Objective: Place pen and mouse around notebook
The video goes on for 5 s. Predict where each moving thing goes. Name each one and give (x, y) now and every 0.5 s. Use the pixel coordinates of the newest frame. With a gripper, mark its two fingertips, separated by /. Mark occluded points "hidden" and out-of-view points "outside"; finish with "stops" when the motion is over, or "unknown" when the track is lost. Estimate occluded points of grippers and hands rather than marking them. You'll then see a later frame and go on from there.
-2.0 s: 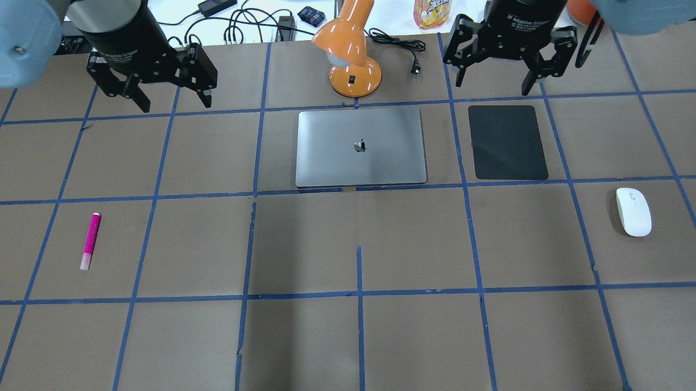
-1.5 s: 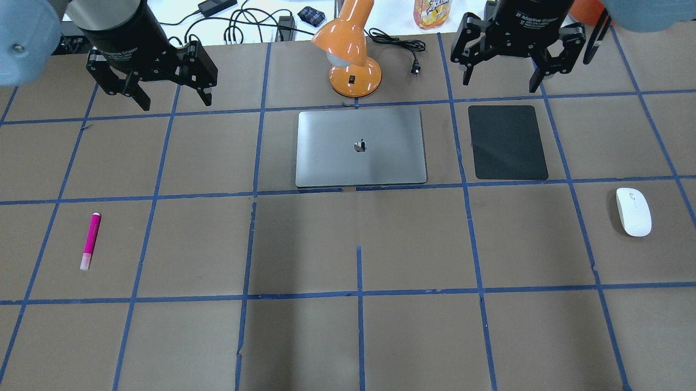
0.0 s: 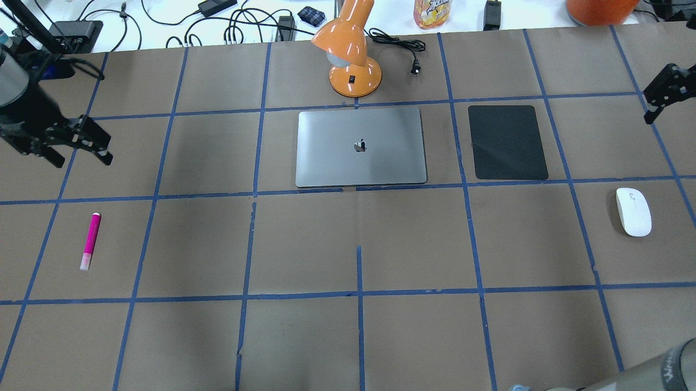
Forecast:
pink pen: (90, 241) (90, 241) (90, 241) (90, 241) (90, 241) (88, 240) (110, 235) (181, 228) (278, 236) (324, 234) (350, 227)
white computer mouse: (633, 212) (633, 212) (633, 212) (633, 212) (634, 211) (639, 205) (622, 170) (568, 137) (530, 130) (514, 132) (507, 138)
robot's left gripper: (65, 165)/(110, 162) (44, 212)/(81, 209) (65, 234)/(102, 231) (73, 242)/(111, 235) (86, 241)/(102, 238) (86, 240)/(93, 239) (103, 233)/(111, 231) (174, 225)/(182, 221) (273, 240)/(278, 233) (321, 236)/(323, 229) (346, 231)/(348, 224)
robot's right gripper: (649, 122)/outside (629, 171)/(675, 177) (621, 204)/(663, 207) (615, 215)/(655, 218) (616, 215)/(651, 218) (623, 212)/(651, 214) (611, 167)/(640, 166) (545, 141)/(573, 140) (511, 135)/(536, 136) (496, 137)/(521, 138) (493, 135)/(529, 137)

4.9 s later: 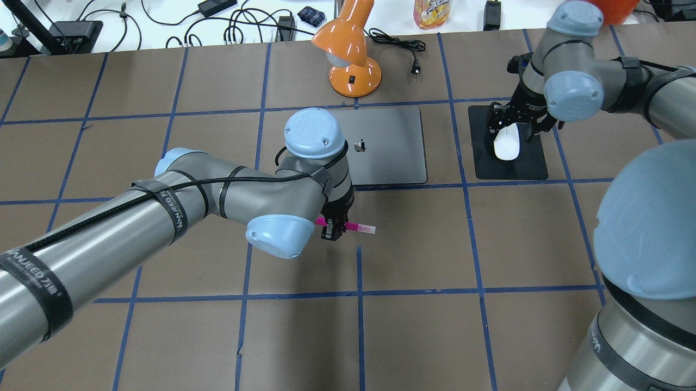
pink pen: (346, 226) (360, 228) (359, 235) (352, 243) stops
robot's left gripper: (340, 229)/(342, 222) (356, 231)/(357, 224) (356, 239)/(357, 232) (348, 246)/(350, 239) (333, 243)/(340, 221) (292, 209)/(317, 177) (209, 180)/(254, 159) (178, 167)/(230, 159) (166, 165)/(220, 165) (161, 163)/(214, 167) (157, 146)/(211, 149)
robot's right gripper: (495, 137)/(523, 139) (500, 128)/(540, 130) (518, 117)/(566, 120) (491, 112)/(548, 118) (470, 107)/(529, 113) (468, 104)/(526, 108) stops

